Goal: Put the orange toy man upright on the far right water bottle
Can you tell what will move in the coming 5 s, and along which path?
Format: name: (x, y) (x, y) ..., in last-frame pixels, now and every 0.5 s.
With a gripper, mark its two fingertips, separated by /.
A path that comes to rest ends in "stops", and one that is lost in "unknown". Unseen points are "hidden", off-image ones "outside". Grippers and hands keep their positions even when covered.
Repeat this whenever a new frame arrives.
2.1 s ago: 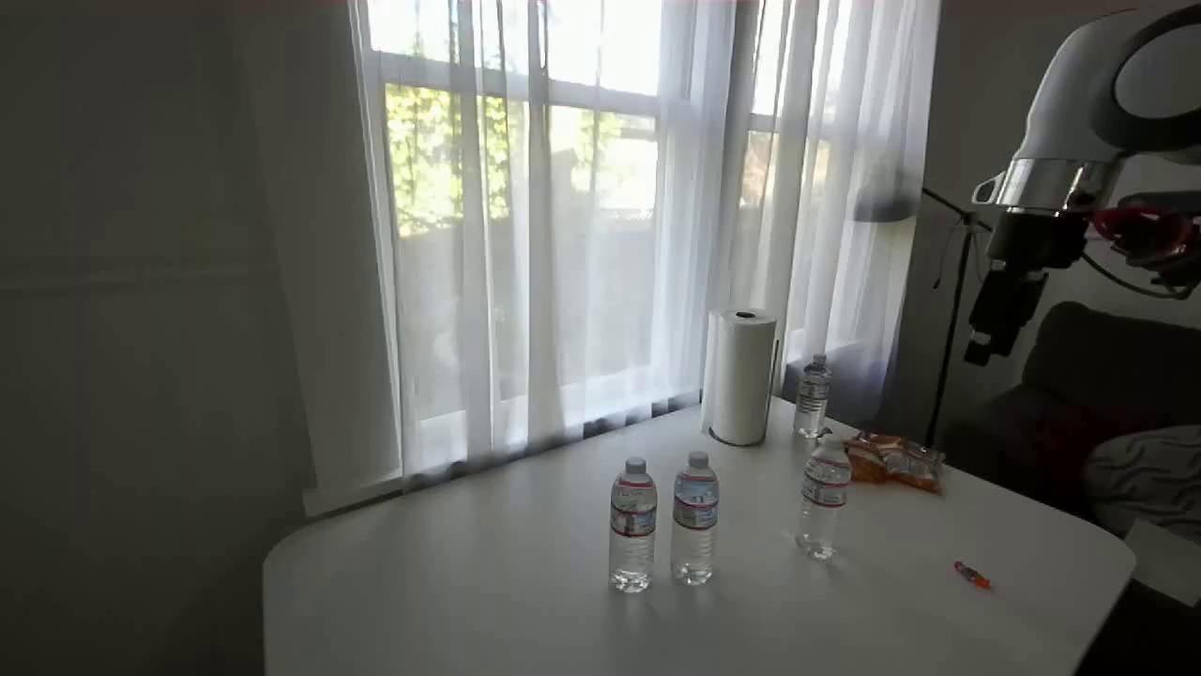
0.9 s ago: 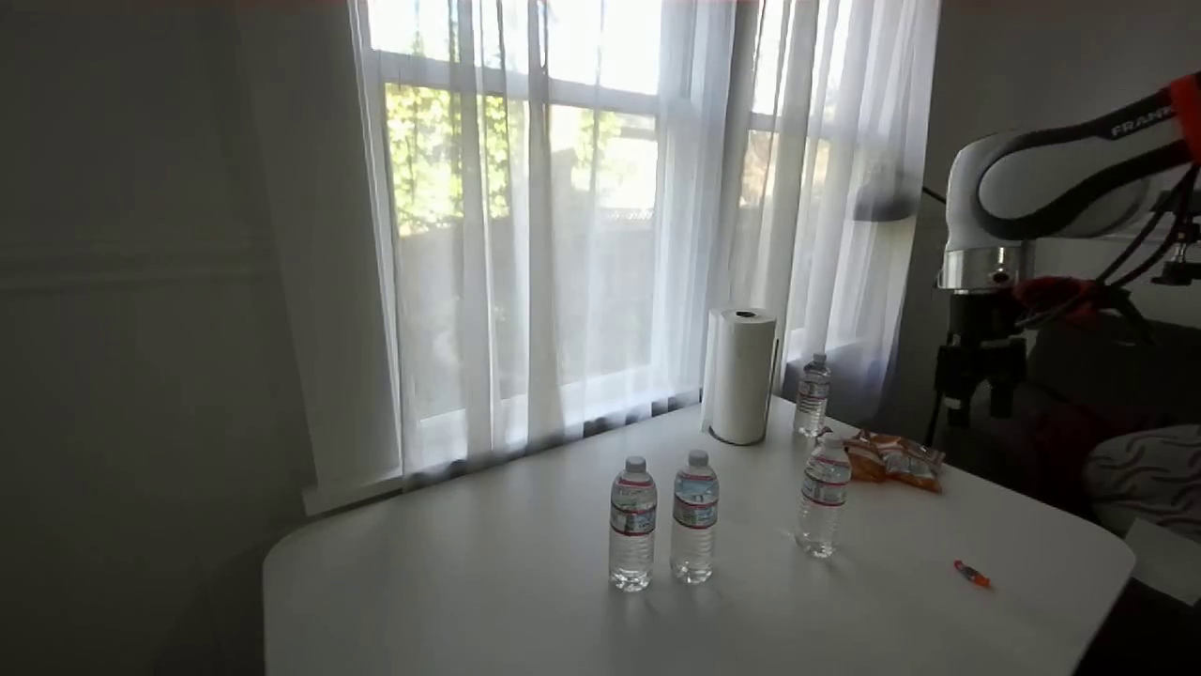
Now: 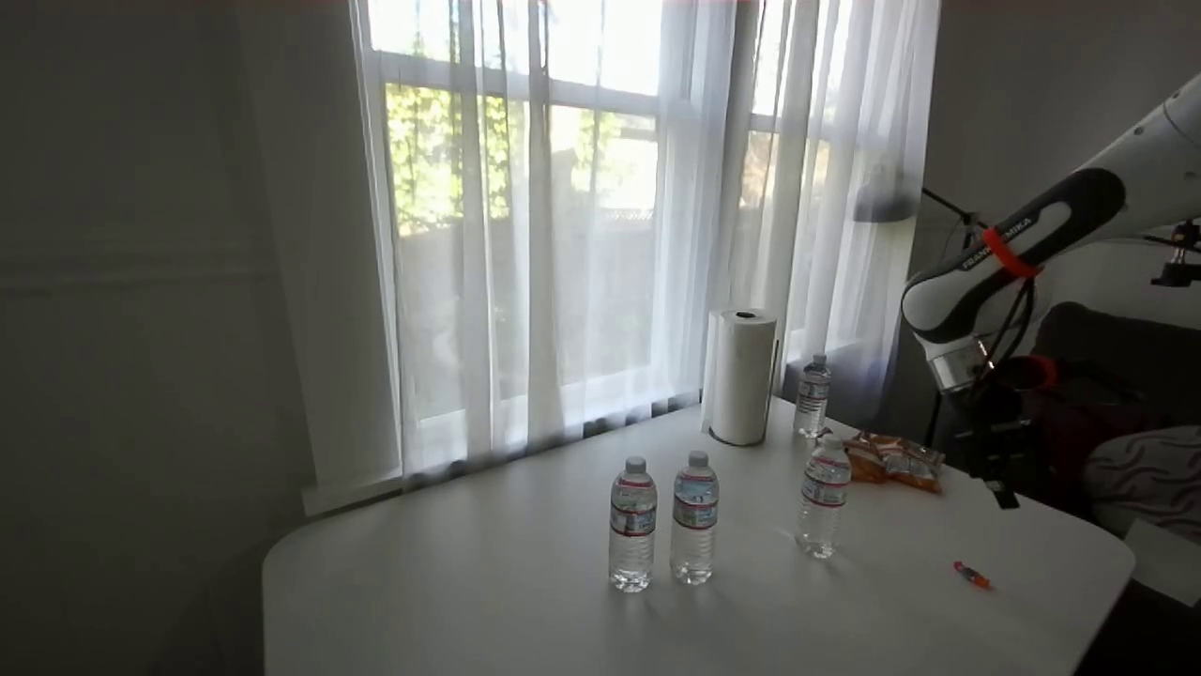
gripper: (1054, 493)/(1016, 507) (1025, 527)/(986, 540) (993, 547)/(952, 557) (969, 557)/(935, 565) (962, 566)/(948, 569) (958, 566)/(953, 567) (953, 554)/(947, 555) (959, 561)/(943, 561) (962, 555)/(922, 557) (967, 563)/(947, 566) (961, 552)/(956, 553)

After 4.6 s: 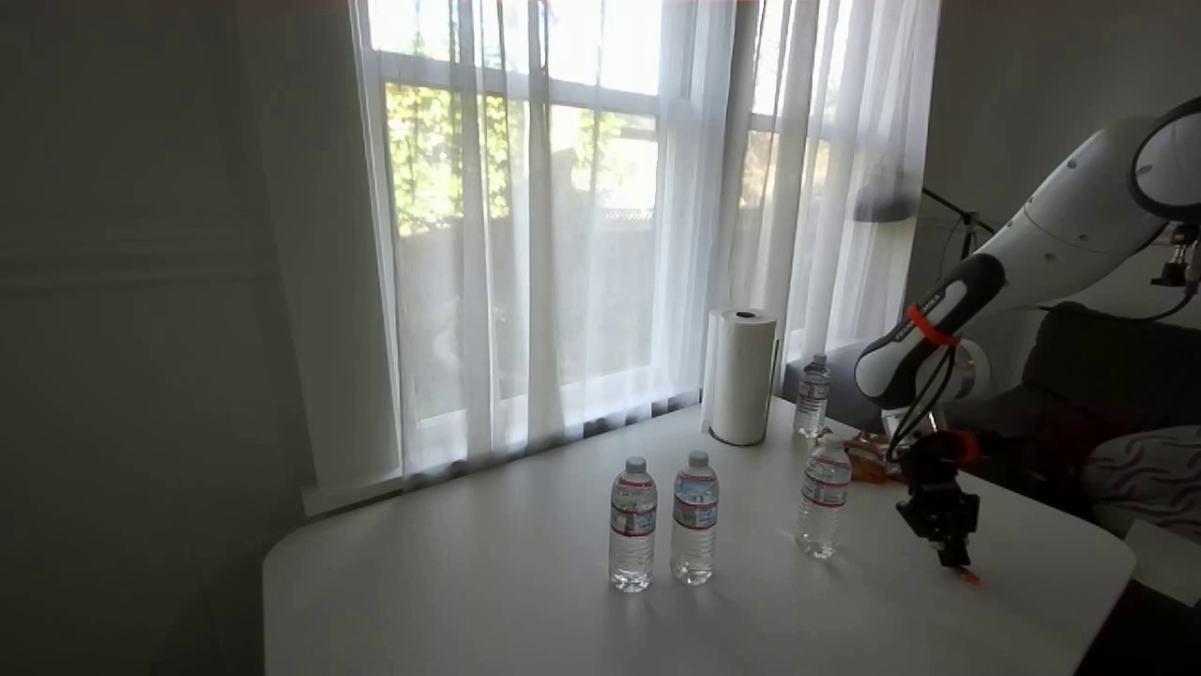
orange toy man: (963, 571) (958, 555) (941, 516) (918, 465) (895, 430) (881, 423) (863, 424) (844, 426) (841, 428) (836, 422) (831, 415)
gripper: (967, 563)/(952, 566) (959, 548)/(954, 550) (941, 510)/(936, 512) (916, 457)/(912, 458) (893, 420)/(889, 422) (881, 411)/(878, 412) (861, 416)/(857, 418) (844, 418)/(840, 420) (843, 420)/(839, 421) (839, 411)/(835, 412) (838, 404)/(833, 405)

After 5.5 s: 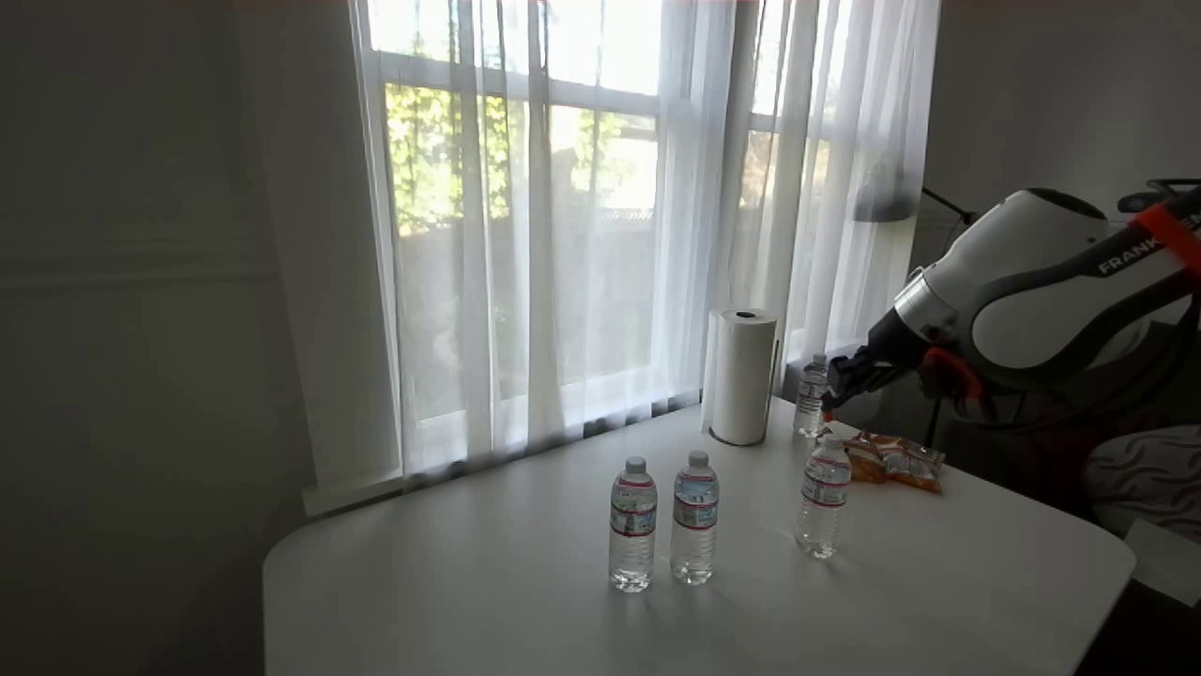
orange toy man: (828, 409) (831, 416) (829, 418) (825, 419) (821, 421) (816, 421) (816, 415) (829, 410) (849, 421) stops
gripper: (831, 403)/(826, 403) (834, 408)/(828, 408) (829, 409)/(823, 409) (830, 408)/(824, 407) (826, 412)/(821, 412) (818, 410)/(813, 410) (819, 406)/(815, 407) (832, 402)/(829, 402) (853, 414)/(851, 415) (863, 422)/(863, 423) (864, 424)/(864, 425)

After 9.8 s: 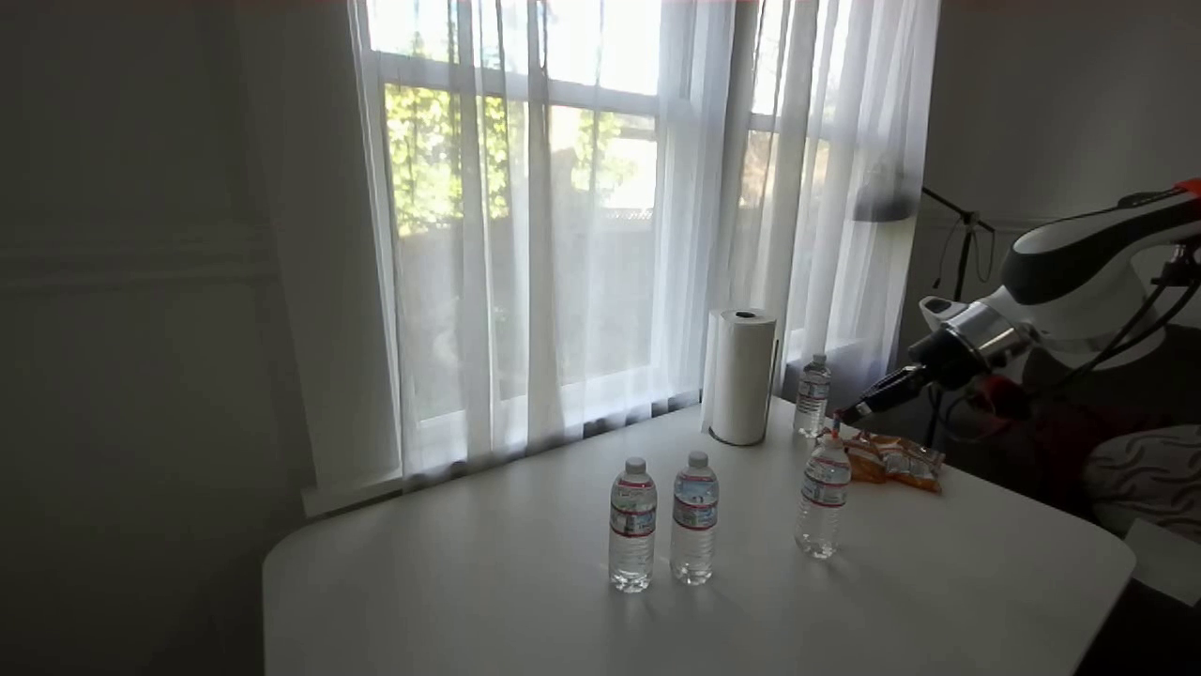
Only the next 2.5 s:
gripper: (844, 420)/(844, 421) (842, 421)/(843, 422) (845, 419)/(850, 423) (844, 394)/(853, 400) (854, 367)/(858, 369) (879, 362)/(873, 363)

